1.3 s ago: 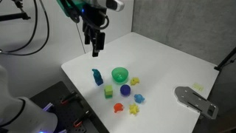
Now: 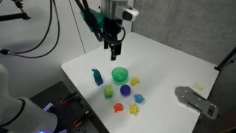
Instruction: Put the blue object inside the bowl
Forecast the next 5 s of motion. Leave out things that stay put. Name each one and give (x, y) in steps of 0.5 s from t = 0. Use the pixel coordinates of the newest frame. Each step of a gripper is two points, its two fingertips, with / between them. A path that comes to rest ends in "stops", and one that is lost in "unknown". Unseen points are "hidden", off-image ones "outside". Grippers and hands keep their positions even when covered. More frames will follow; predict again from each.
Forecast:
light blue toy: (139, 98) (139, 98) (139, 98) (139, 98) (139, 98) (139, 98) (139, 98) (140, 92) (140, 81) (129, 75) (120, 72)
gripper: (112, 60)/(106, 50) (127, 73)/(121, 61) (136, 86)/(132, 74) (137, 94)/(136, 83) (141, 98)/(139, 87) (141, 102)/(139, 92) (139, 103)/(137, 95) (141, 97)/(140, 93) (140, 81)/(139, 78) (127, 71)/(126, 69) (121, 71)/(118, 69)

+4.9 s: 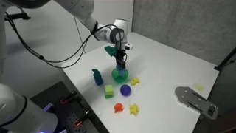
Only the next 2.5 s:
gripper: (121, 71)/(119, 69) (122, 71)/(118, 67) (124, 64)/(119, 59) (125, 51)/(118, 45) (117, 38)/(108, 32) (105, 28)/(96, 21)

